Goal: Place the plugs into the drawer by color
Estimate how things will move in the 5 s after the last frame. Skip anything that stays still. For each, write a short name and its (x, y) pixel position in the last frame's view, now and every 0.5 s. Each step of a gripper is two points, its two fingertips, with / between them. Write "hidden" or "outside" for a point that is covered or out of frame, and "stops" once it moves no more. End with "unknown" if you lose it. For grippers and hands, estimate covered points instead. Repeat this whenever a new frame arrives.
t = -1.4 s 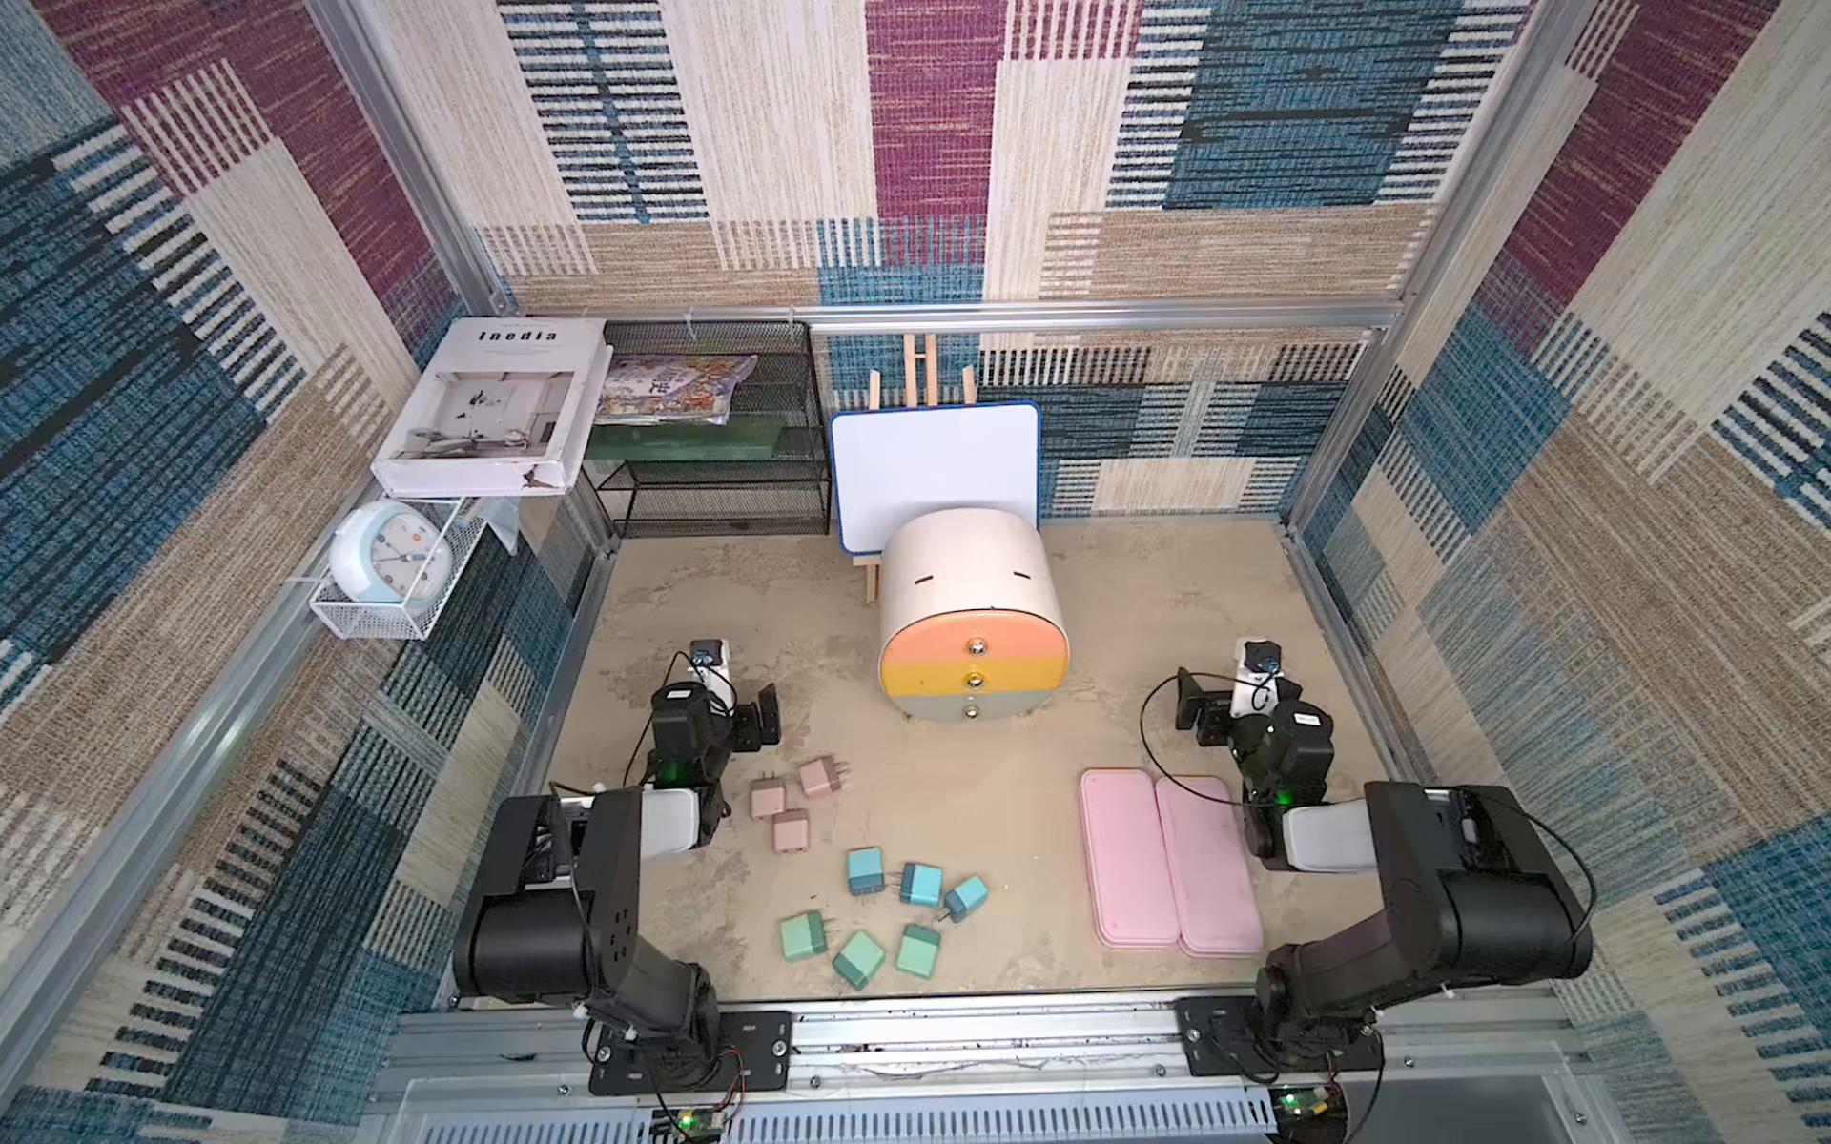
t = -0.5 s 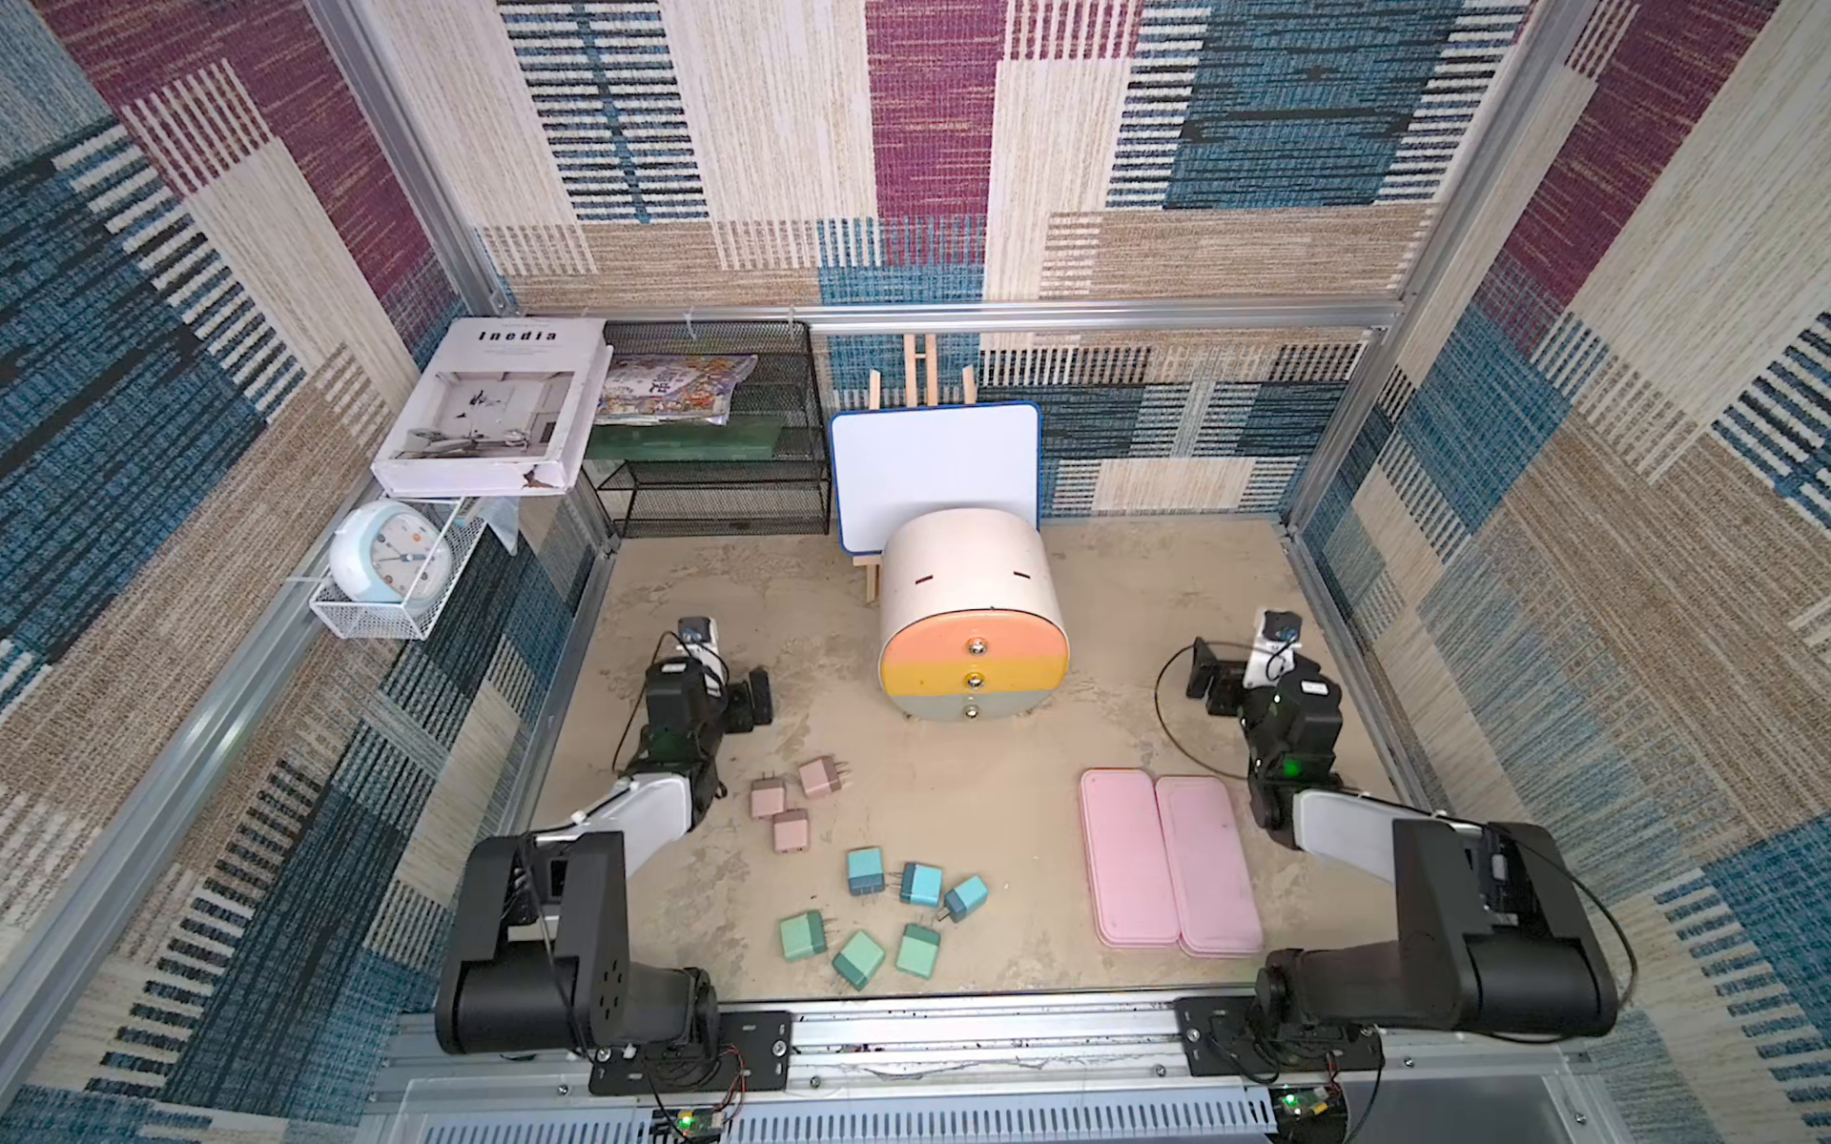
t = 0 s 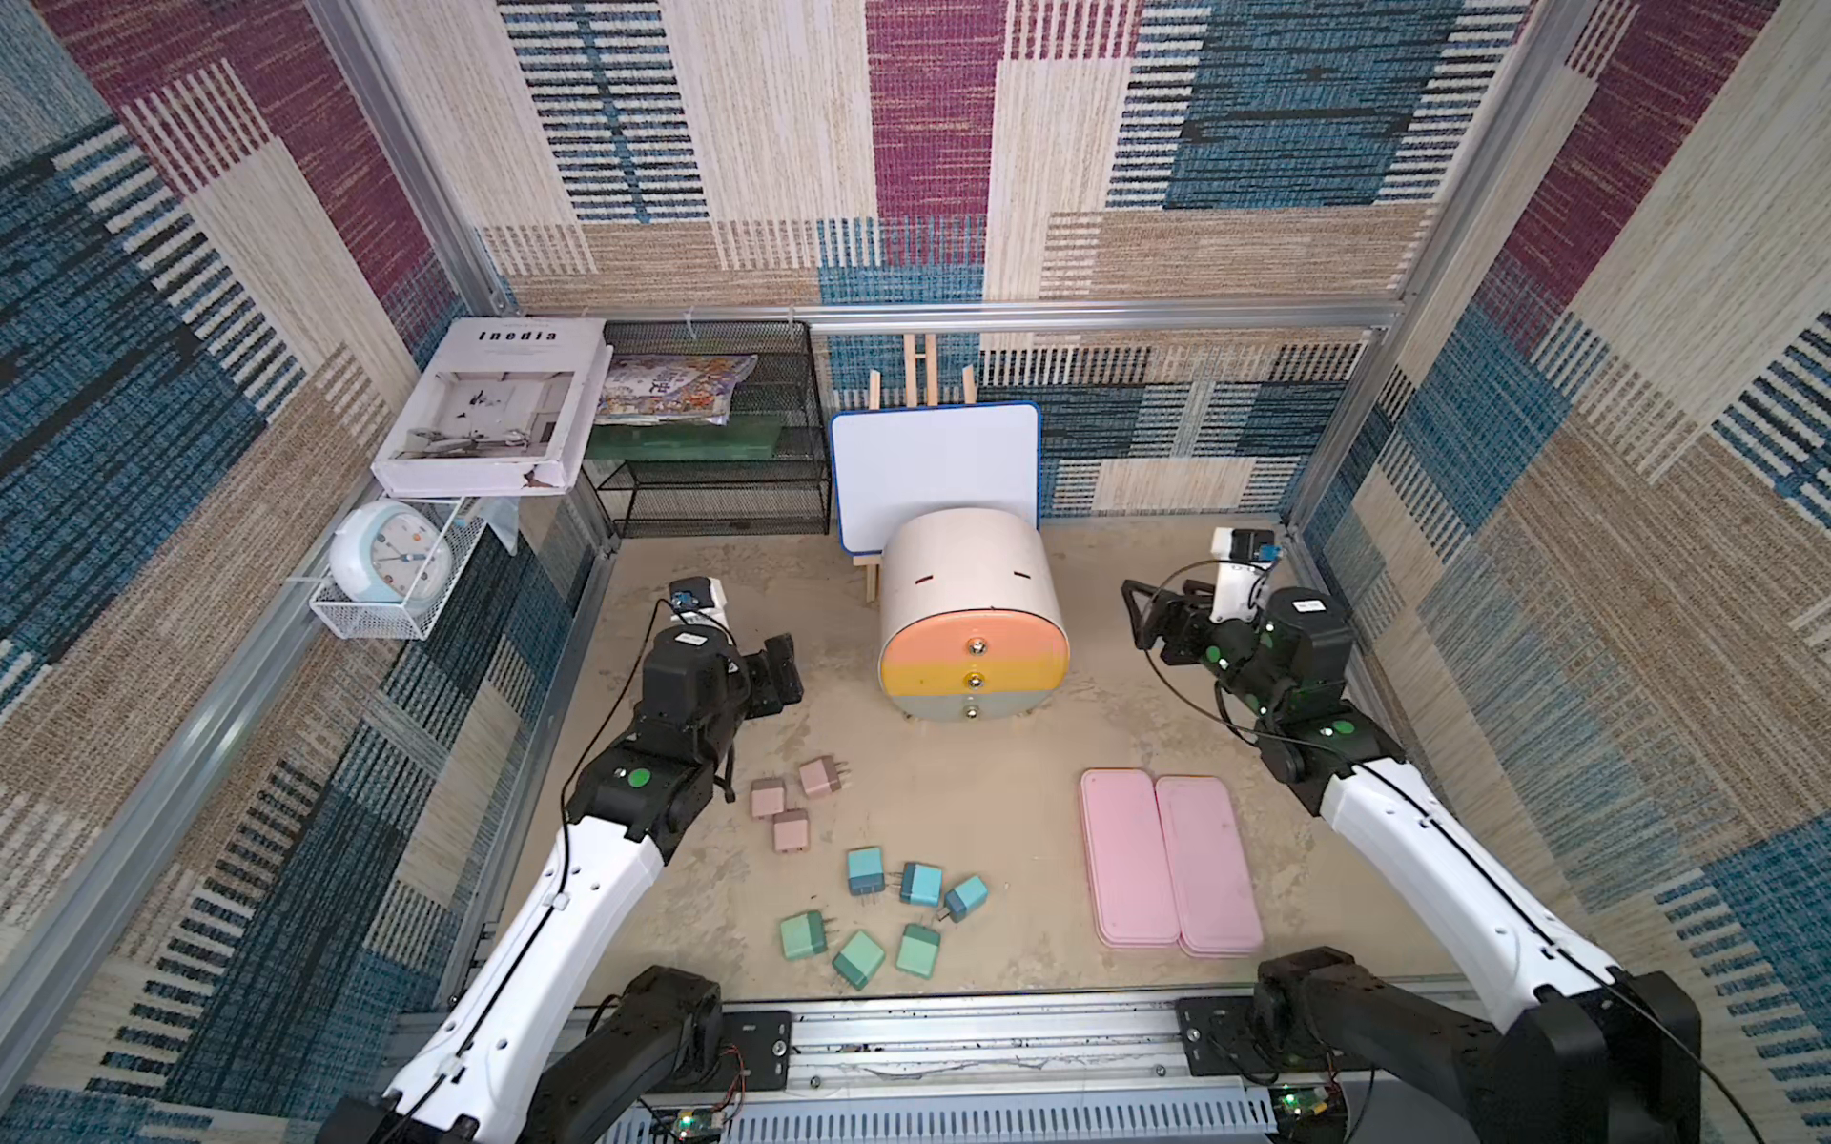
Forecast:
white rounded drawer cabinet: (973, 612) (964, 620) (956, 627) (947, 635) (943, 633) (939, 631) (935, 629) (941, 616) stops
left gripper: (795, 695)/(790, 641) (846, 685)/(840, 637) (896, 676)/(891, 633) (947, 666)/(941, 629) (936, 660)/(930, 622) (924, 653)/(918, 614) (913, 646)/(907, 606) (914, 628)/(907, 590) stops
right gripper: (1136, 641)/(1127, 586) (1083, 623)/(1078, 580) (1031, 606)/(1028, 573) (978, 589)/(978, 566) (987, 611)/(985, 585) (996, 633)/(992, 604) (1004, 655)/(998, 623) (1008, 655)/(1000, 623) (996, 641)/(987, 615) stops

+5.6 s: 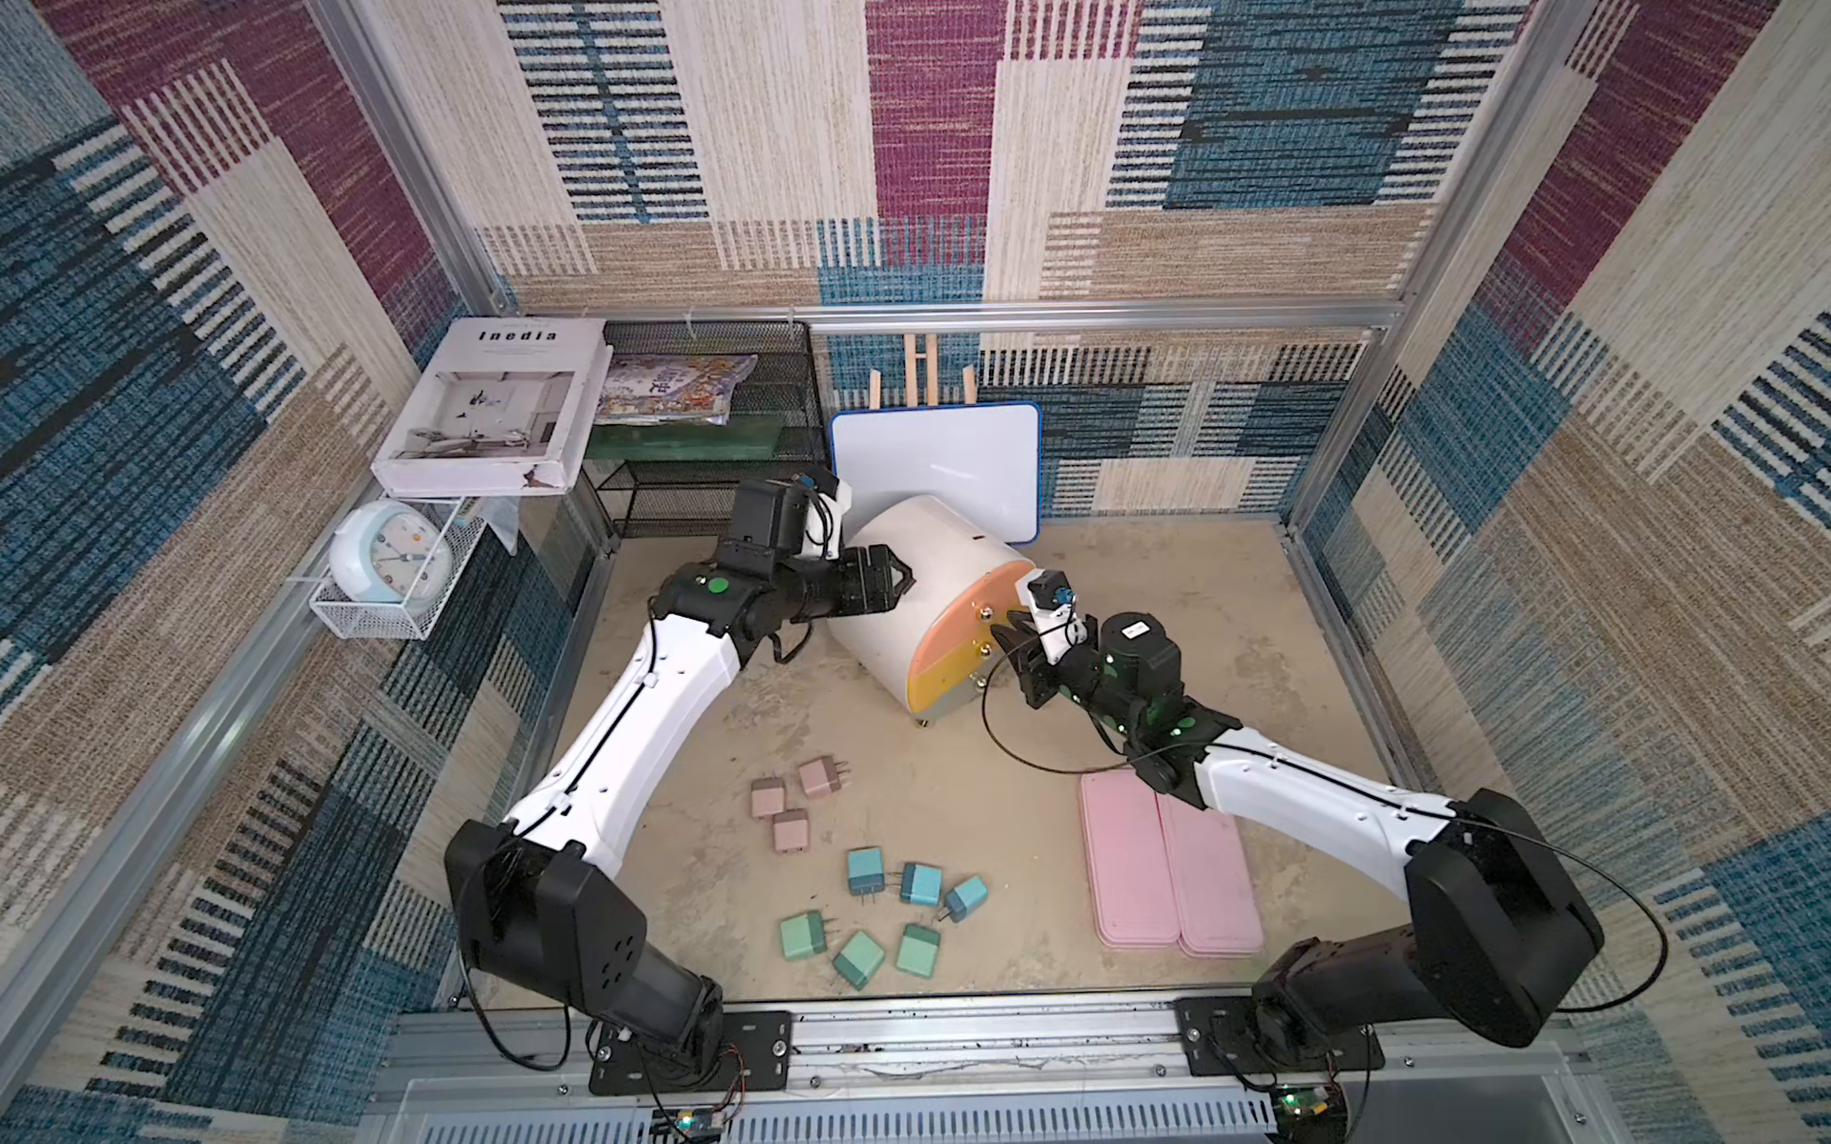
orange drawer: (953, 595) (950, 595) (947, 595) (957, 603) (968, 612) (980, 621) stops
left gripper: (907, 595)/(896, 555) (884, 575)/(875, 535) (884, 586)/(873, 546) (881, 586)/(869, 548) (878, 586)/(867, 549) (877, 584)/(866, 547) (870, 591)/(858, 551) (835, 649)/(823, 605) (786, 719)/(774, 673) (762, 736)/(748, 688) (755, 743)/(741, 694)
right gripper: (1001, 643)/(990, 618) (993, 635)/(984, 612) (981, 626)/(976, 612) (994, 634)/(988, 622) (1007, 644)/(1002, 633) (1014, 660)/(1012, 645) (1010, 682)/(1004, 658) (948, 737)/(939, 706) (848, 788)/(847, 754) (822, 798)/(824, 759) (812, 797)/(815, 761)

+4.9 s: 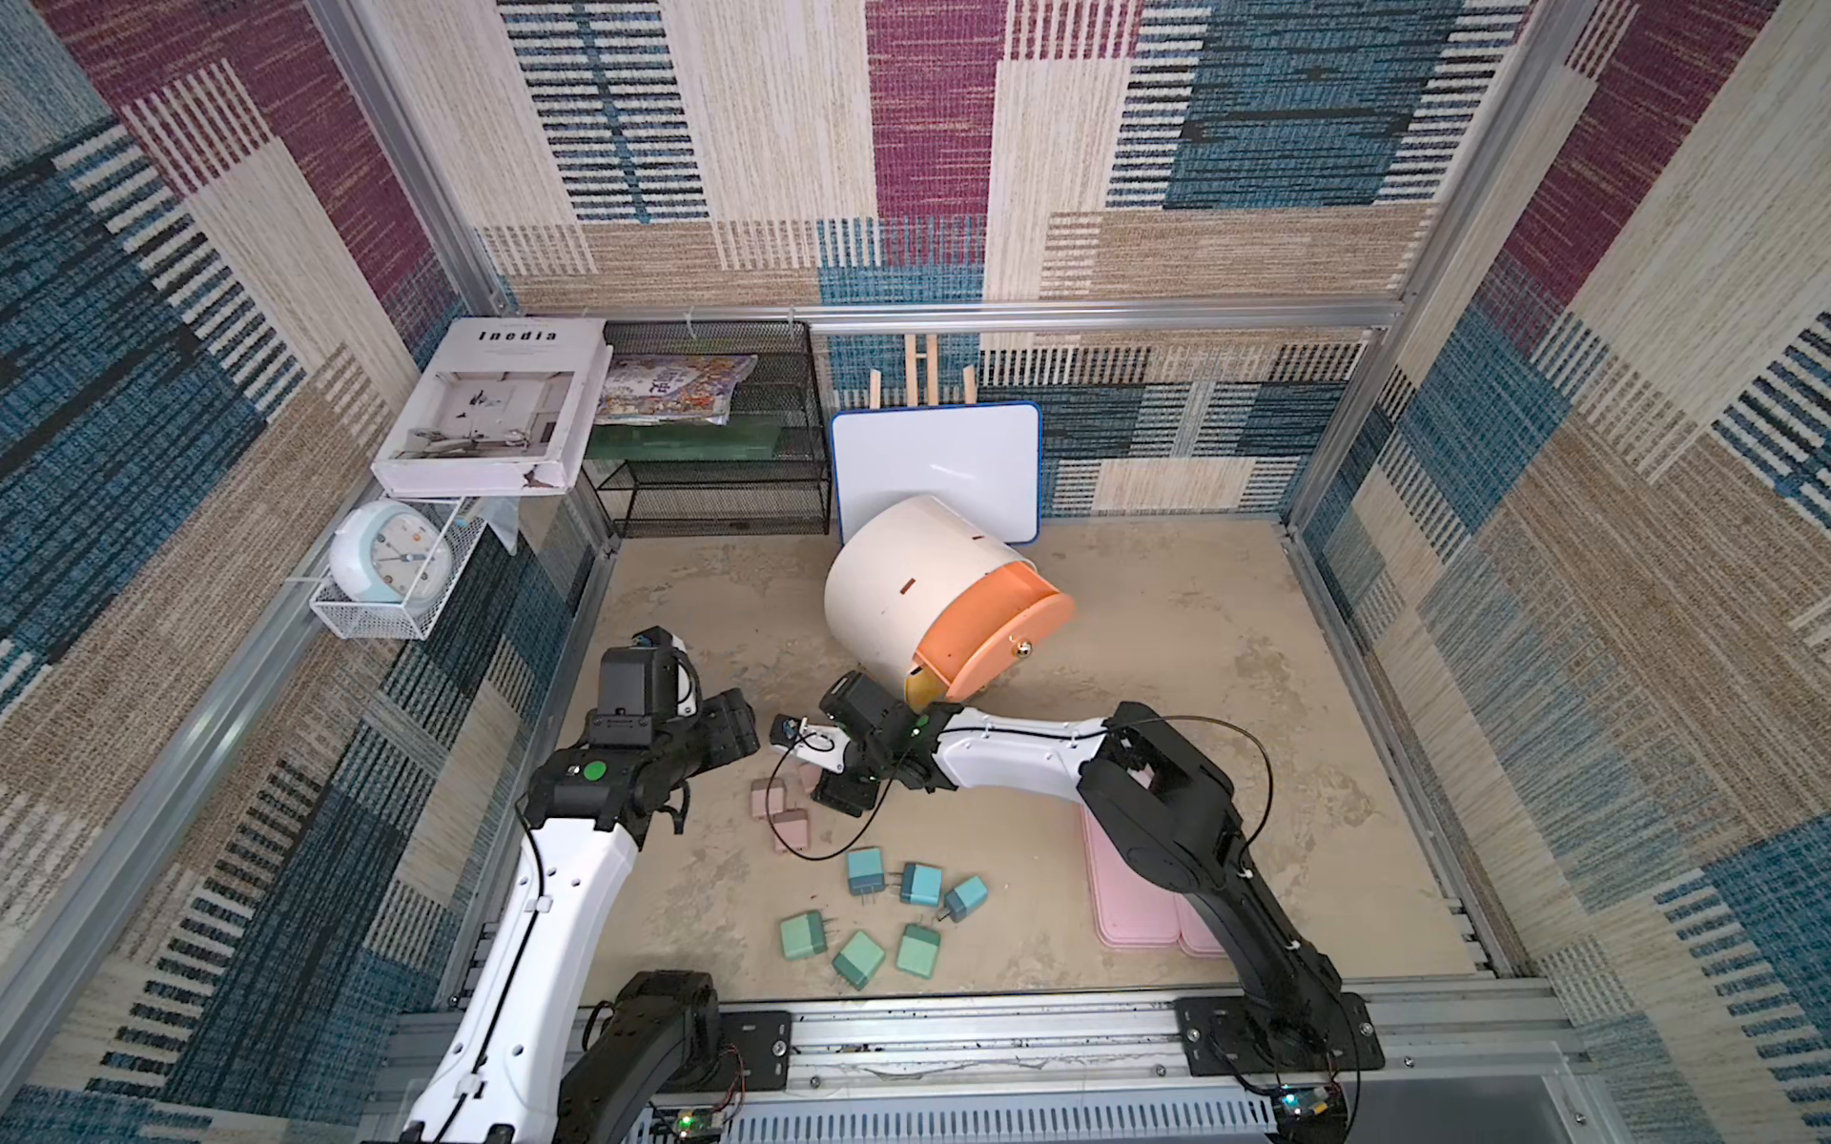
pink plug: (818, 775) (814, 775) (791, 723) hidden hidden hidden hidden hidden hidden hidden hidden
left gripper: (755, 744)/(741, 695) (755, 742)/(741, 691) (739, 731)/(724, 678) (799, 698)/(791, 648) (870, 665)/(864, 619) (904, 640)/(898, 596) (911, 632)/(905, 589) stops
right gripper: (812, 798)/(815, 761) (806, 794)/(813, 761) (780, 743)/(796, 712) (899, 620)/(917, 591) (983, 587)/(995, 559) (1013, 603)/(1021, 575) stops

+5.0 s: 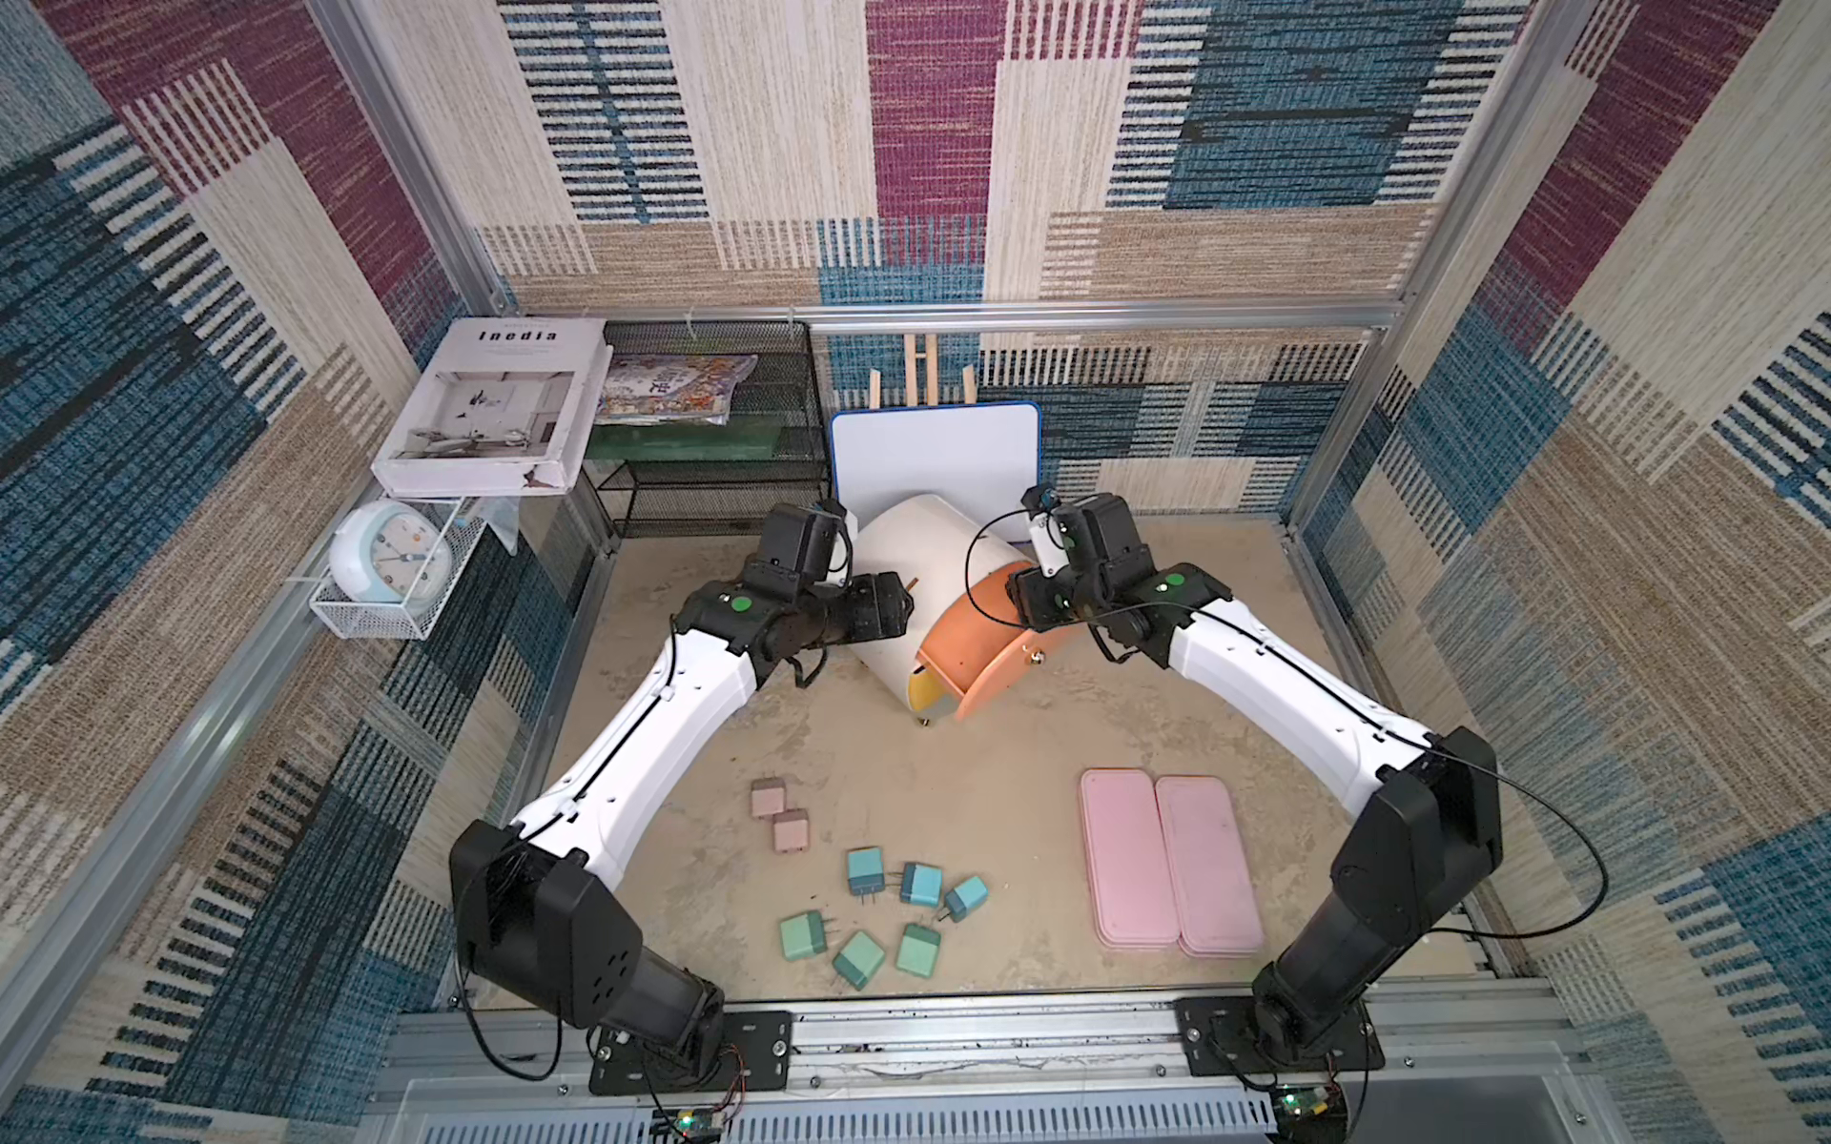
pink plug: (767, 798) (767, 798) (767, 798) (767, 798) (767, 798) hidden hidden hidden hidden hidden (781, 749)
left gripper: (910, 623)/(901, 578) (861, 650)/(855, 601) (783, 703)/(772, 652) (757, 720)/(743, 668) (737, 705)/(717, 656) (729, 704)/(706, 655) stops
right gripper: (1013, 612)/(1019, 575) (982, 613)/(986, 573) (823, 789)/(845, 754) (762, 819)/(785, 785) (750, 818)/(776, 786) (780, 788)/(800, 762) (767, 767)/(792, 741) stops

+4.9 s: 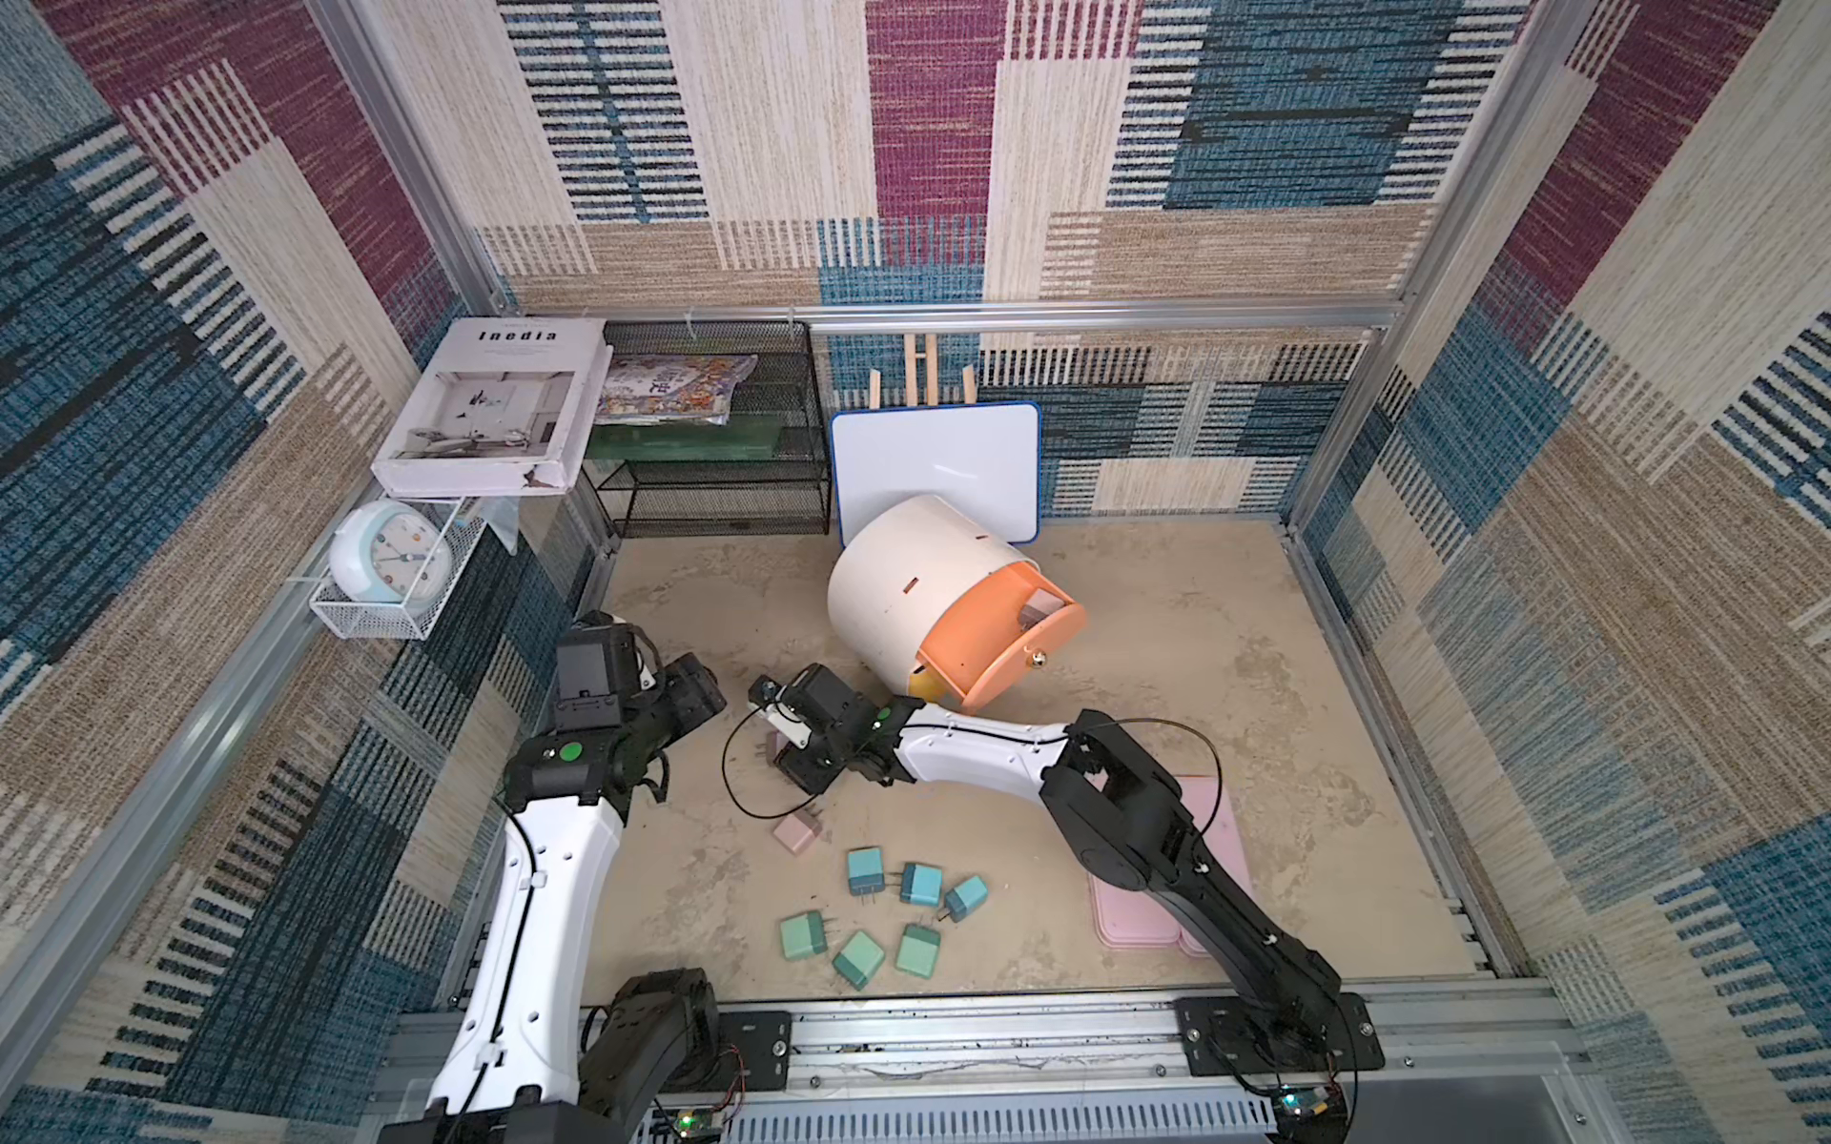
pink plug: (781, 749) (778, 749) (771, 720) (812, 672) (901, 615) hidden hidden hidden hidden (938, 615) hidden
left gripper: (724, 706)/(698, 655) (724, 706)/(698, 655) (715, 703)/(693, 652) (717, 687)/(698, 636) (775, 642)/(761, 591) (865, 604)/(857, 557) (874, 610)/(865, 564) (882, 616)/(873, 570) (887, 621)/(876, 576) (886, 625)/(877, 579) (869, 619)/(861, 570)
right gripper: (775, 766)/(795, 735) (770, 764)/(790, 735) (763, 736)/(783, 706) (802, 690)/(823, 659) (911, 632)/(931, 602) (951, 624)/(966, 596) (948, 617)/(965, 588) (952, 629)/(969, 600) (926, 627)/(947, 598) stops

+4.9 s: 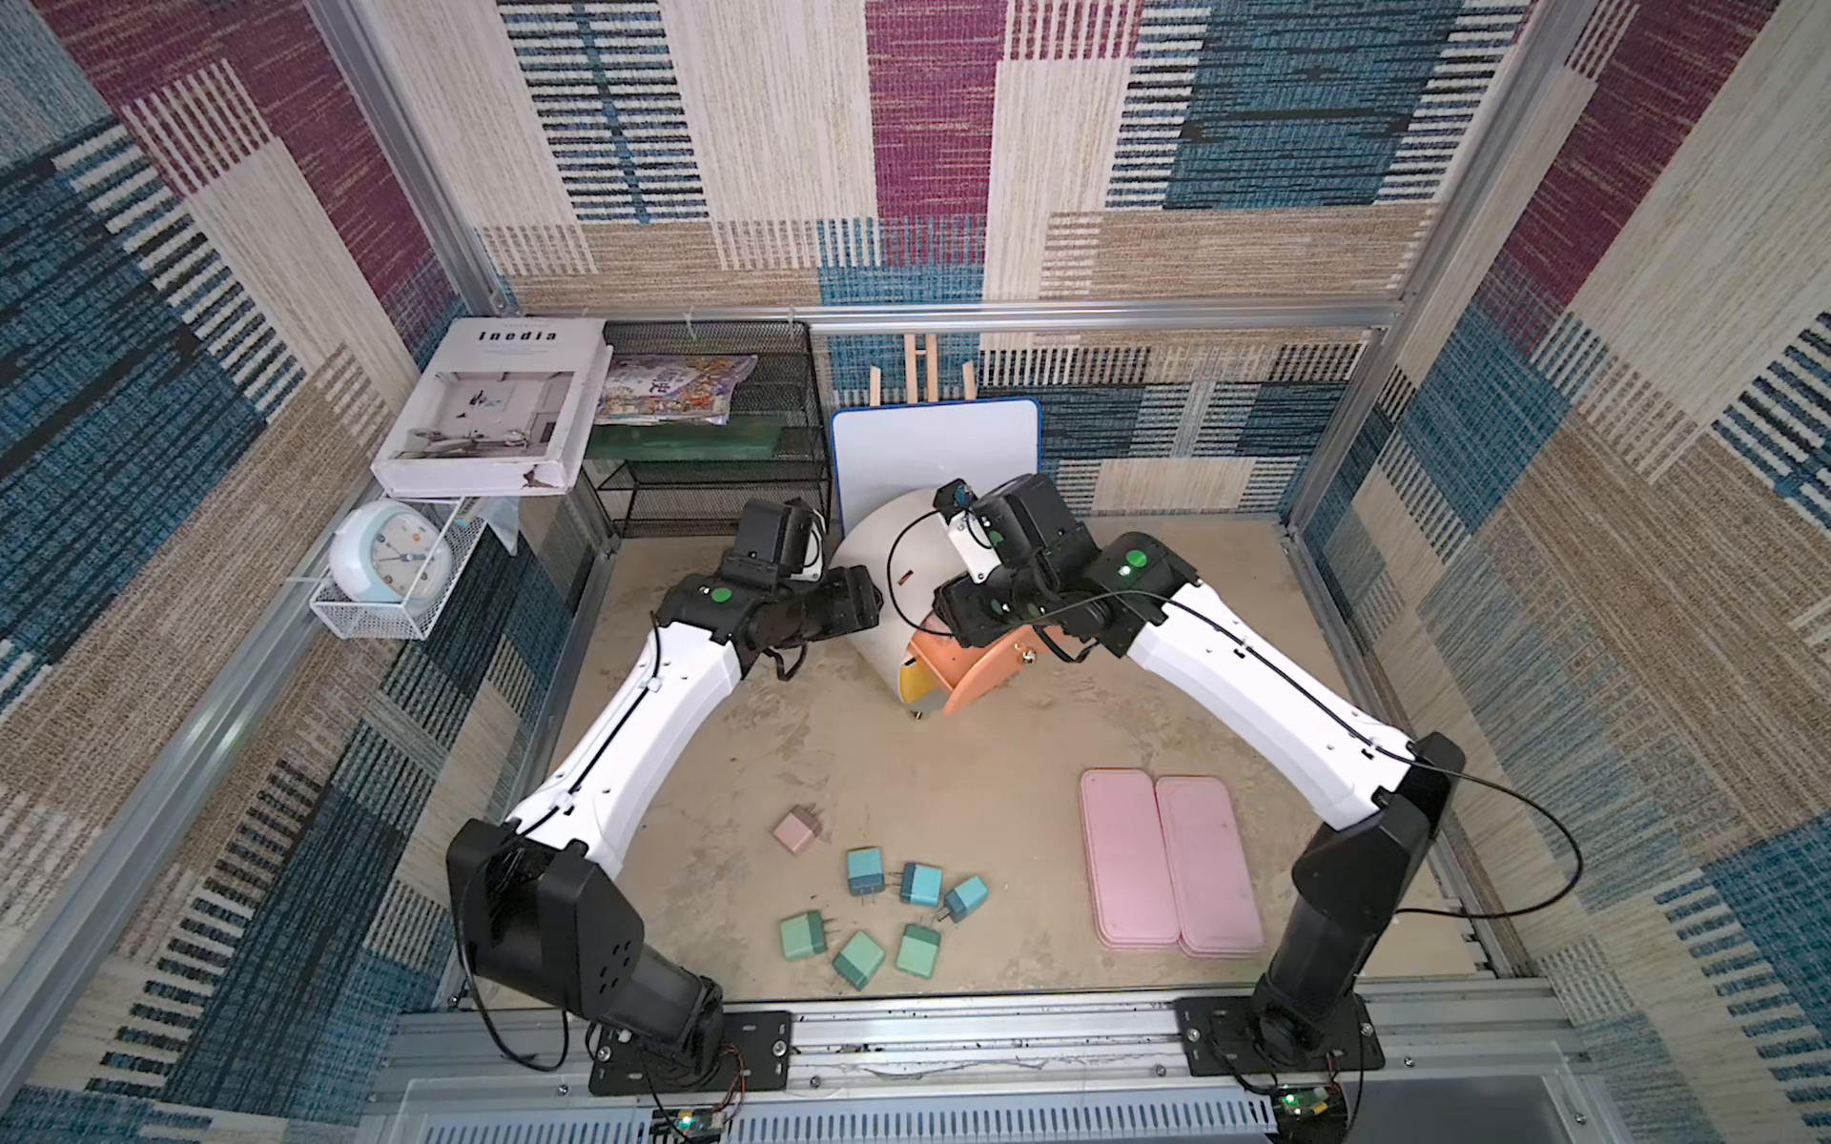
left gripper: (878, 618)/(870, 569) (810, 626)/(801, 578) (787, 649)/(772, 601) (785, 654)/(770, 605) (786, 655)/(770, 606) (784, 649)/(768, 600) (807, 621)/(795, 573) (881, 569)/(873, 521) (894, 573)/(885, 524) (897, 566)/(888, 518) (893, 549)/(884, 503)
right gripper: (933, 609)/(958, 578) (827, 818)/(853, 784) (781, 849)/(807, 815) (772, 843)/(800, 813) (770, 841)/(794, 814) (767, 820)/(789, 794) (813, 738)/(836, 712) (938, 603)/(961, 578) (960, 607)/(981, 581) (973, 610)/(995, 582) (978, 603)/(1004, 572)

